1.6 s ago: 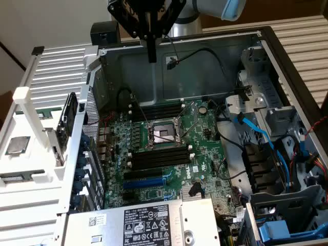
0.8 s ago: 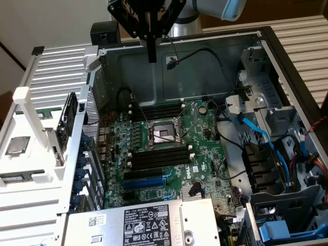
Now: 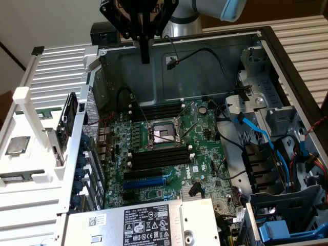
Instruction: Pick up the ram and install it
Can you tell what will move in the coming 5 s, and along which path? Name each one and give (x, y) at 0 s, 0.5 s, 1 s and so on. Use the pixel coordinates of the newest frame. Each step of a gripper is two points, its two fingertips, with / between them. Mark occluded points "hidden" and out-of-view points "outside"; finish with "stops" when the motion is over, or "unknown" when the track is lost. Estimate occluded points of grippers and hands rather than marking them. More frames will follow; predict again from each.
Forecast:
black robot gripper: (144, 64)/(148, 63) (126, 66)/(130, 66) (108, 69)/(113, 68) (91, 71)/(95, 71) (73, 74)/(77, 73) (52, 78)/(56, 77) (36, 82)/(40, 81) (25, 86)/(29, 86) (15, 91)/(19, 90) (10, 94)/(14, 93) (7, 96)/(11, 95)

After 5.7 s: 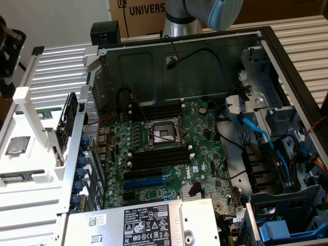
black robot gripper: (7, 98)/(11, 97) (5, 100)/(8, 99) (3, 101)/(5, 100) (2, 102)/(3, 101) (0, 103)/(0, 102) stops

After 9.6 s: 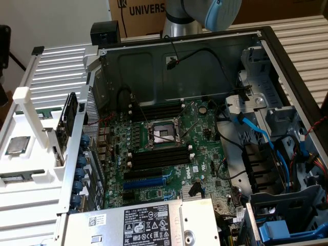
black robot gripper: (4, 106)/(6, 103) (3, 107)/(5, 104) (3, 108)/(5, 105) (3, 110)/(4, 106) (3, 111)/(4, 108) (2, 115)/(3, 112) (1, 121)/(2, 117) (1, 130)/(2, 127) (3, 139)/(4, 135) (6, 147)/(7, 142) (11, 155)/(13, 151)

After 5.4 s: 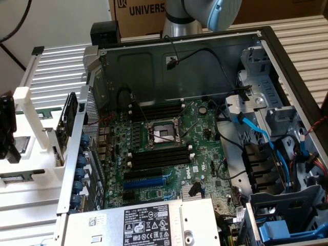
black robot gripper: (15, 163)/(16, 158) (15, 166)/(18, 158) (16, 169)/(19, 160) (19, 171)/(21, 162) (21, 174)/(23, 165) (23, 176)/(25, 167) (25, 178)/(26, 169) (26, 179)/(27, 171) (27, 180)/(28, 172) stops

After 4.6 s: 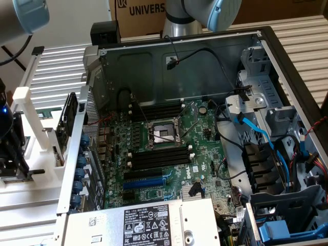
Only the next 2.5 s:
green RAM stick: (22, 176) (22, 176) (21, 173) (19, 169) (14, 159) (11, 153)
black robot gripper: (28, 180)/(29, 173) (28, 179)/(29, 175) (26, 176)/(27, 173) (20, 171)/(21, 168) (14, 160)/(15, 157) (10, 153)/(11, 151)

